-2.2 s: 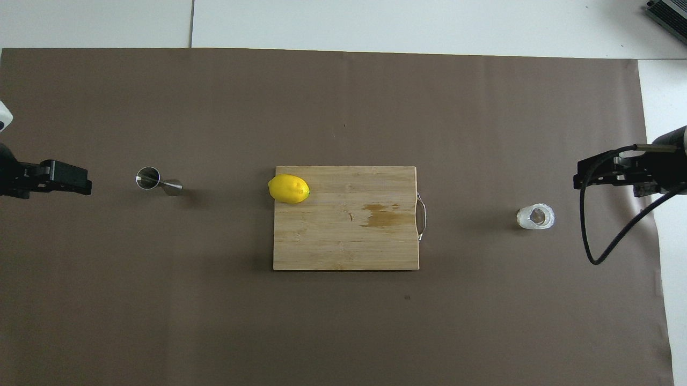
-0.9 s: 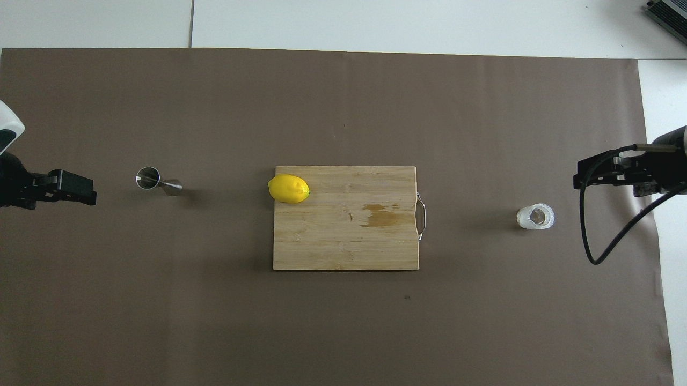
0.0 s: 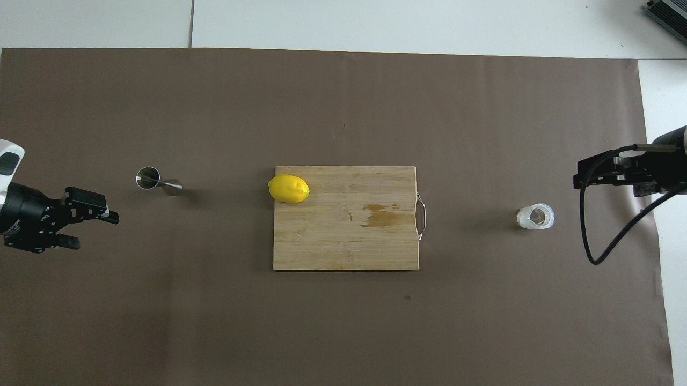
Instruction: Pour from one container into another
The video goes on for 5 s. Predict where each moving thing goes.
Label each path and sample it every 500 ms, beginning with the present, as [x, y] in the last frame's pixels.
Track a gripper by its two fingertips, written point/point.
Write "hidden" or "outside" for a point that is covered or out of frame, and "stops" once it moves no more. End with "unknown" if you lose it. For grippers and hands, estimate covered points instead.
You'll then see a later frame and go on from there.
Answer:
robot's left gripper: [114, 218]/[76, 242] [128, 225]/[102, 255] [134, 235]/[112, 270] [122, 223]/[105, 264] [102, 194]/[95, 239] [103, 171]/[102, 214] [122, 165]/[122, 206] [145, 159]/[145, 199] [149, 153]/[150, 193] stops

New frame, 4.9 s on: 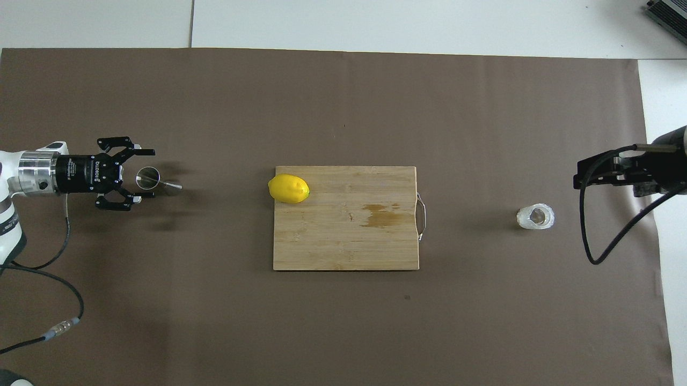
steel jigger: [158, 181] [158, 181] [158, 181] [158, 181] [158, 181] [158, 182] [159, 184] [166, 183] [185, 183] [237, 186] [306, 190]
robot's left gripper: [153, 153]/[153, 192] [154, 156]/[154, 194] [156, 158]/[155, 194] [157, 163]/[155, 197] [159, 166]/[157, 195] [160, 170]/[159, 192] [161, 172]/[159, 192] [169, 172]/[167, 192] [186, 168]/[182, 190] [235, 172]/[231, 196] [313, 174]/[313, 197]

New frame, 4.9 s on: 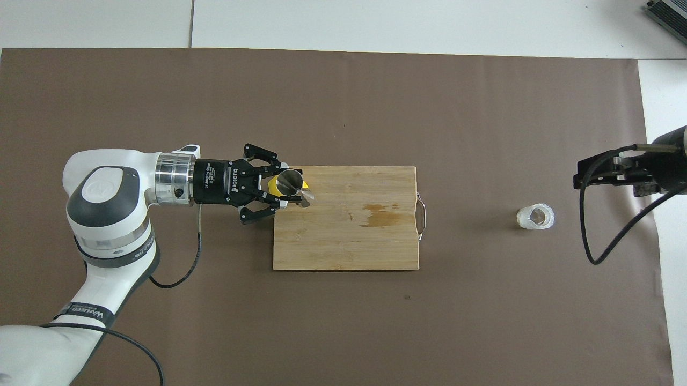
steel jigger: [295, 188] [346, 200] [374, 213] [375, 216] stops
robot's left gripper: [300, 173]/[300, 196] [353, 188]/[356, 210] [378, 201]/[382, 222] [378, 200]/[383, 221] [381, 203]/[385, 223] [375, 190]/[383, 231] [372, 185]/[378, 228] [334, 181]/[331, 227] [284, 175]/[273, 220] [246, 168]/[222, 207] [212, 167]/[175, 190]
robot's right gripper: [636, 189]/[579, 182] [636, 189]/[579, 182] [636, 189]/[579, 182] [636, 189]/[579, 182] [636, 189]/[579, 182] [636, 189]/[579, 182] [636, 189]/[579, 182] [636, 189]/[579, 182] [646, 187]/[589, 184] [623, 176]/[575, 193] [591, 173]/[561, 206]

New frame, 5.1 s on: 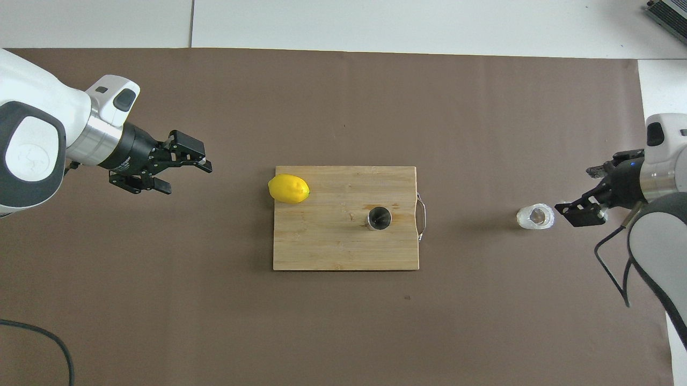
small clear glass: [535, 217] [535, 217] [535, 217] [535, 217] [535, 217] [535, 217] [535, 217] [534, 219] [523, 213] [500, 199] [455, 188]
robot's left gripper: [206, 167]/[169, 186] [161, 153]/[115, 157] [130, 162]/[80, 162] [125, 165]/[73, 164] [121, 169]/[66, 173] [93, 175]/[36, 182] [88, 182]/[31, 189] [88, 193]/[30, 200] stops
robot's right gripper: [589, 173]/[560, 207] [562, 173]/[551, 211] [548, 178]/[546, 217] [540, 192]/[543, 230] [546, 199]/[550, 236] [538, 206]/[542, 242] [534, 205]/[538, 241] [528, 208]/[530, 234] [520, 205]/[521, 224] [496, 187]/[497, 209] [458, 175]/[457, 197]

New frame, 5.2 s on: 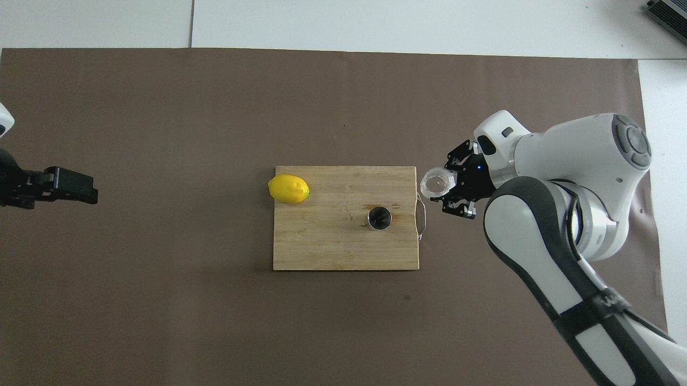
small clear glass: [437, 183] [402, 193] [399, 199] hidden hidden [400, 199] [404, 198] stops
robot's right gripper: [437, 174]/[435, 197] [406, 182]/[405, 206] [406, 184]/[407, 208] [398, 188]/[402, 211] [399, 187]/[406, 209] [394, 188]/[404, 209] [395, 185]/[407, 206] [400, 184]/[413, 204] [398, 187]/[411, 207] stops

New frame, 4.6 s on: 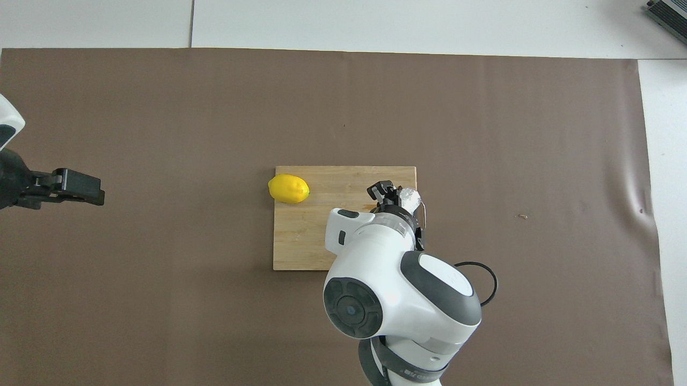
small clear glass: [407, 200] [407, 200] [409, 202] [412, 200] hidden hidden [468, 205] [491, 210] [497, 212] stops
robot's right gripper: [398, 189]/[411, 209] [398, 189]/[410, 210] [400, 190]/[410, 212] [405, 190]/[413, 212] [414, 189]/[419, 212] [441, 192]/[445, 214] [465, 195]/[467, 216] [486, 201]/[488, 221] [491, 204]/[493, 223] [503, 190]/[506, 225] [527, 172]/[521, 212]

